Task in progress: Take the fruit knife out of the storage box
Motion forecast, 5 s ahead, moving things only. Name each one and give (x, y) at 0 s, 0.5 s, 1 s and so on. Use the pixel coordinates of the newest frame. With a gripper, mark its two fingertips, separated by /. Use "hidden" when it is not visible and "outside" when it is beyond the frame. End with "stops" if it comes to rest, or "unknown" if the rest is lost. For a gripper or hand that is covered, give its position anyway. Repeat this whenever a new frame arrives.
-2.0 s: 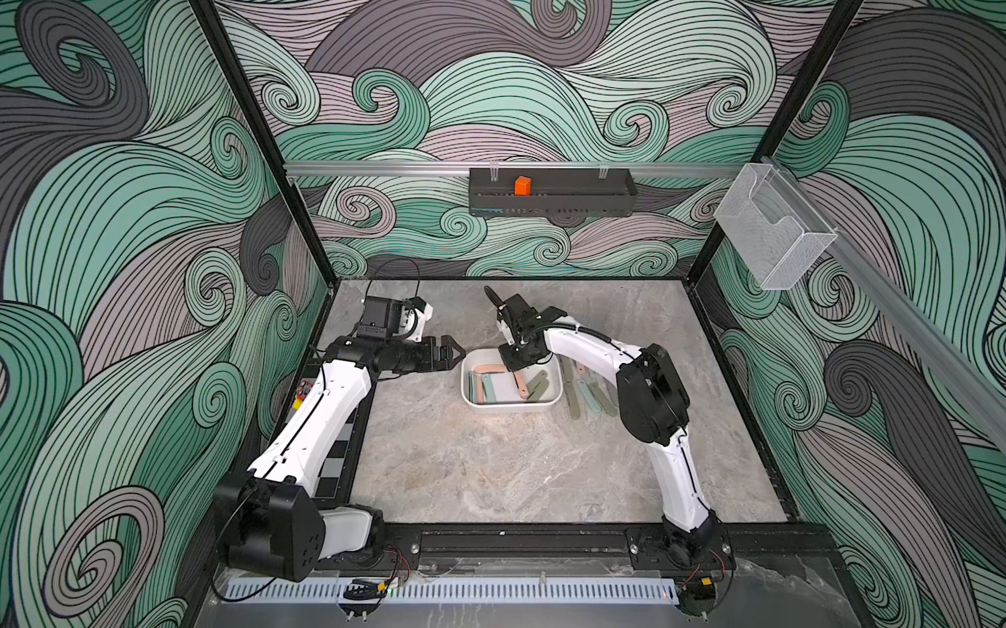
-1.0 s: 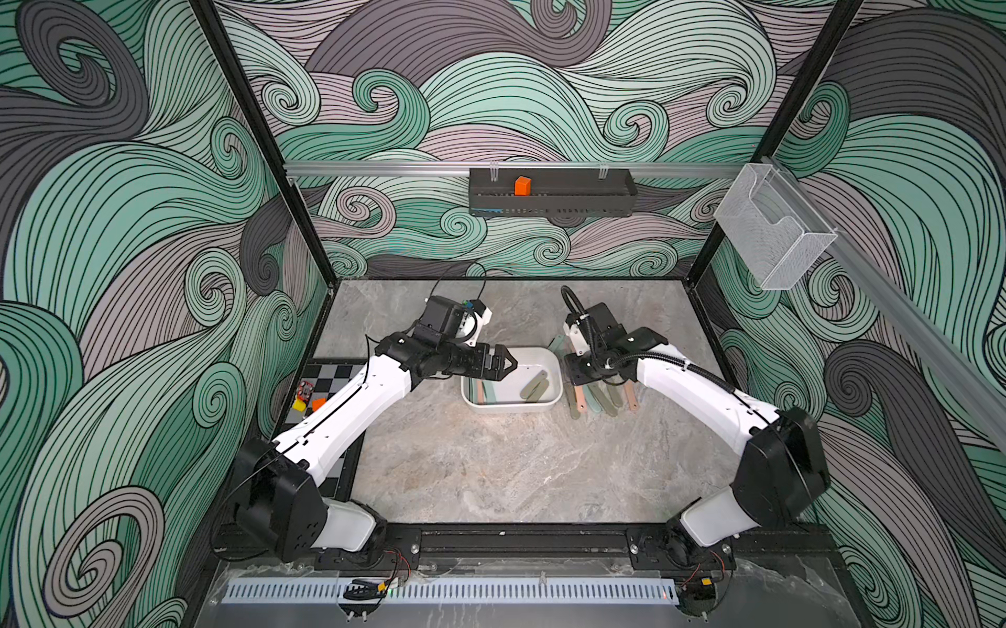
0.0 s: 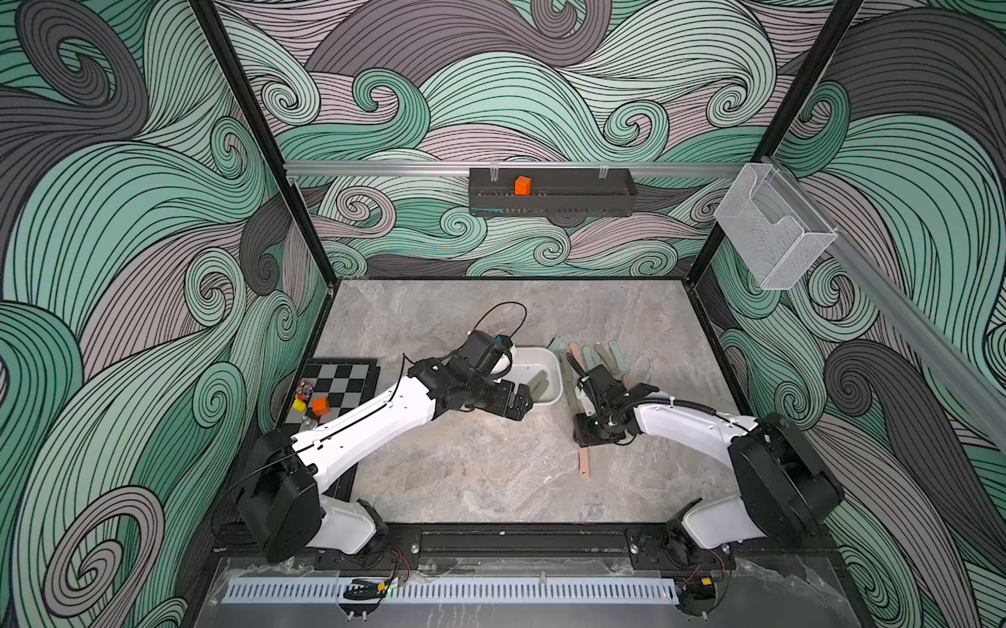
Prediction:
robot's left gripper: (494, 395)/(531, 405) (481, 364)/(519, 378) (481, 356)/(517, 373) (514, 373)/(541, 387) (529, 386)/(553, 402) (530, 377)/(554, 393) (525, 365)/(550, 379) (525, 373)/(546, 383) (523, 376)/(543, 386) (523, 372)/(539, 380) (522, 371)/(536, 378)
robot's right gripper: (574, 439)/(591, 436) (559, 418)/(595, 414) (551, 382)/(586, 376) (575, 376)/(611, 376) (583, 382)/(618, 382) stops

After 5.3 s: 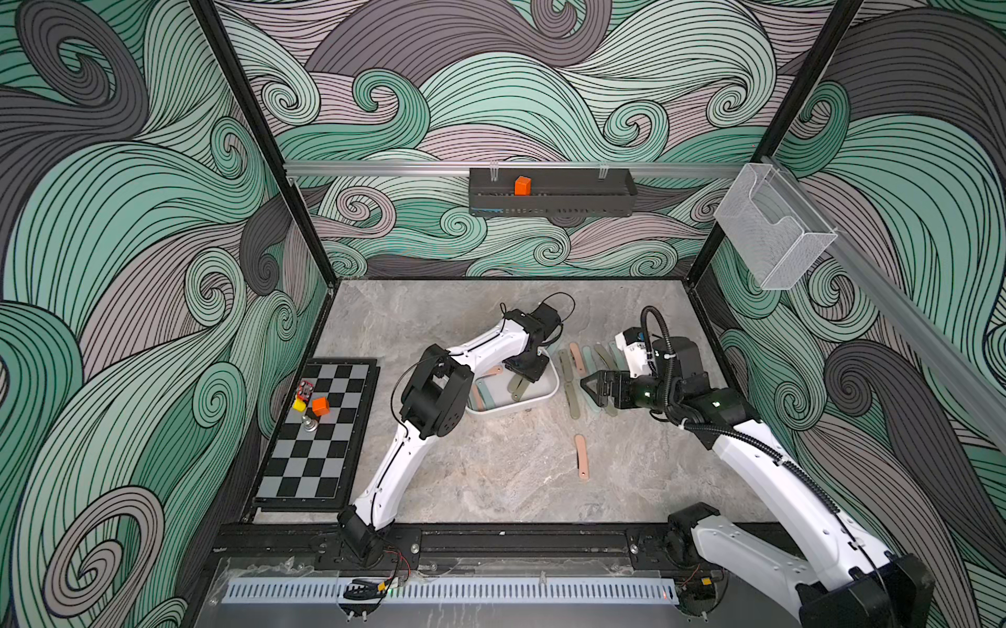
robot's left gripper: (518, 370)/(532, 377) (513, 362)/(526, 369) (509, 359)/(527, 368) (501, 369)/(516, 378) (496, 375)/(510, 383) (501, 375)/(508, 380) (499, 367)/(508, 371) (496, 368)/(511, 377) (500, 376)/(512, 383) stops

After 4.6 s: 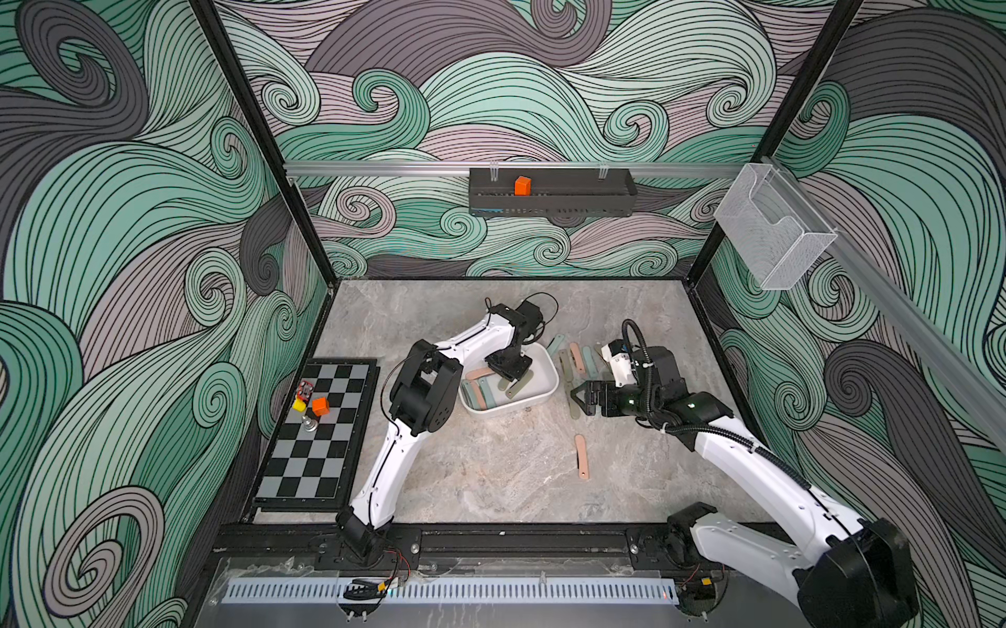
olive fruit knife: (509, 378) (512, 381) (514, 385) (526, 404) (538, 430) stops
robot's left gripper: (505, 376)/(511, 379) (501, 377)/(507, 381) (508, 369)/(514, 373) (519, 409)/(525, 414) (536, 434)/(543, 439) (536, 428)/(556, 441) (546, 380)/(572, 397) (503, 352)/(525, 364) (511, 376)/(530, 386) (524, 384)/(541, 394) (529, 385)/(534, 388)
robot's right gripper: (571, 394)/(603, 394) (571, 394)/(603, 393) (573, 395)/(605, 394) (584, 412)/(616, 410) (585, 436)/(616, 432) (586, 436)/(617, 432) (582, 420)/(613, 415) (561, 400)/(594, 397) (550, 387)/(582, 385) stops

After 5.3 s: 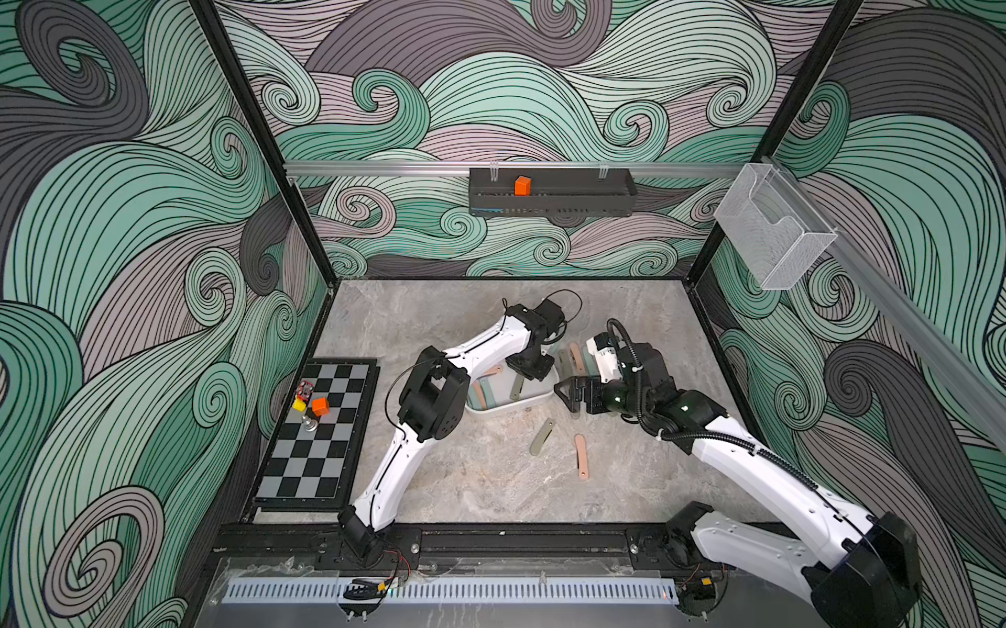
olive fruit knife: (517, 385) (517, 384) (516, 383) (515, 382) (513, 379) (509, 373) (512, 406) (514, 432) stops
robot's left gripper: (532, 377)/(534, 378) (518, 369)/(530, 377) (512, 375)/(525, 382) (516, 377)/(522, 380) (514, 377)/(520, 380) (512, 364)/(519, 367) (516, 402)/(523, 406) (515, 427)/(521, 432) (519, 416)/(536, 427) (511, 381)/(532, 393) (488, 380)/(505, 385)
robot's right gripper: (554, 389)/(586, 386) (554, 389)/(586, 386) (555, 391)/(587, 388) (556, 392)/(588, 389) (556, 392)/(588, 390) (556, 396)/(588, 394) (554, 412)/(585, 407) (552, 424)/(582, 417) (554, 423)/(585, 416) (551, 423)/(582, 417) (537, 416)/(569, 407)

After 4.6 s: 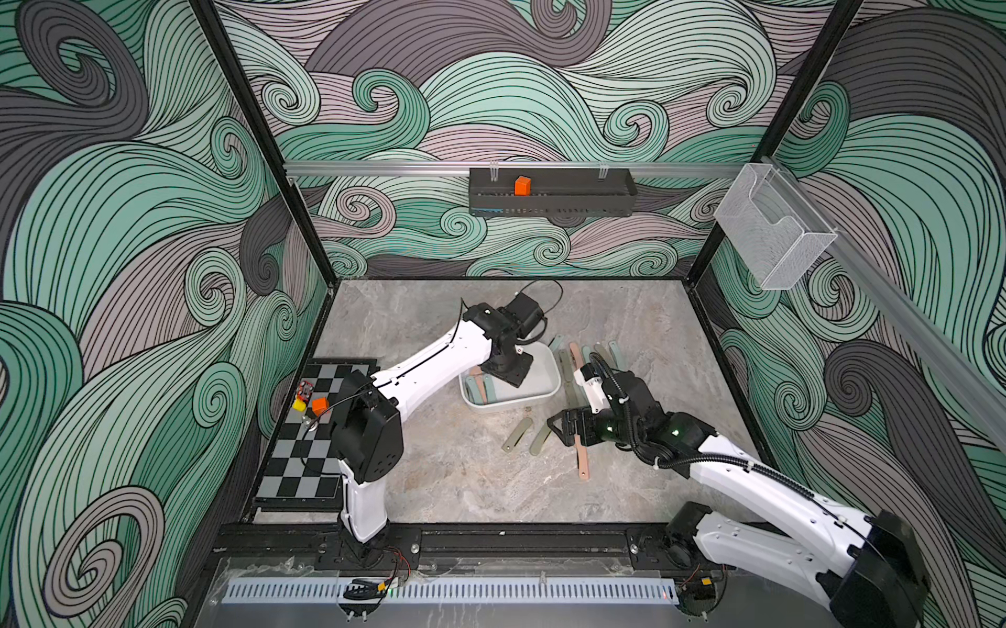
teal fruit knife: (490, 388) (490, 388) (490, 388) (490, 388) (491, 387) (492, 385) (491, 382) (489, 378) (489, 377) (472, 433) (472, 446)
robot's left gripper: (501, 371)/(520, 379) (489, 384)/(506, 387) (490, 384)/(507, 387) (488, 384)/(505, 386) (487, 380)/(502, 382) (491, 379)/(500, 381) (488, 379)/(496, 382) (490, 364)/(498, 368) (492, 360)/(500, 364) (476, 415)/(485, 420) (475, 437)/(484, 440)

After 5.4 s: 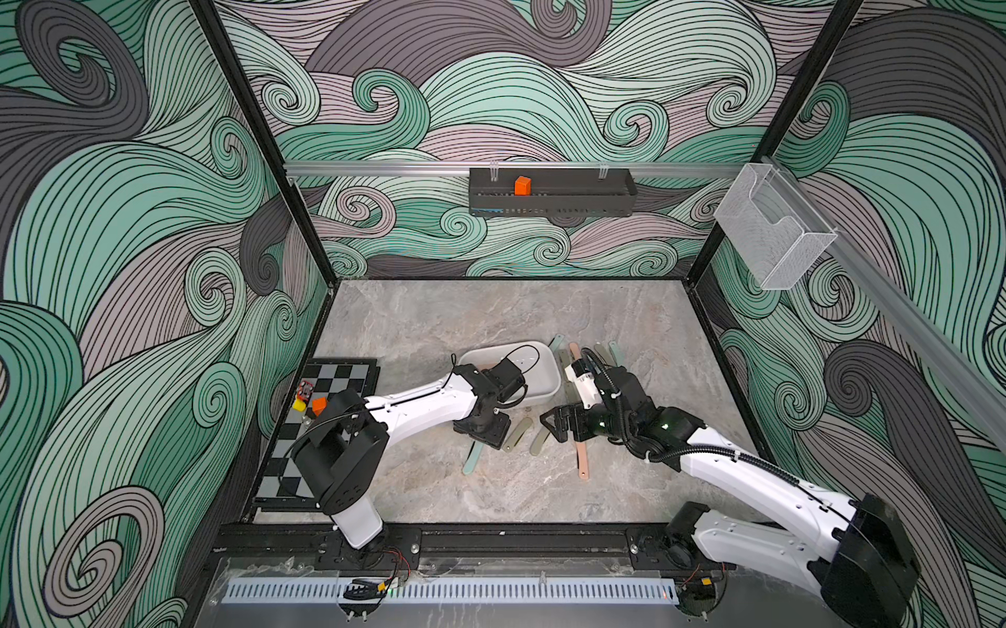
robot's left gripper: (471, 430)/(497, 441) (454, 377)/(490, 389) (396, 379)/(439, 382) (400, 387)/(439, 388) (403, 389)/(441, 389) (405, 388)/(442, 389) (407, 387)/(443, 387) (409, 386)/(443, 387) (418, 385)/(449, 386) (428, 381)/(457, 381) (461, 360)/(490, 364)
robot's right gripper: (541, 420)/(572, 411) (517, 395)/(548, 383) (479, 382)/(499, 378) (462, 394)/(477, 391) (467, 387)/(479, 383) (479, 385)/(484, 382) (482, 386)/(485, 384) (484, 385)/(487, 383) (493, 380)/(496, 378) (504, 370)/(508, 368) (537, 344)/(540, 342)

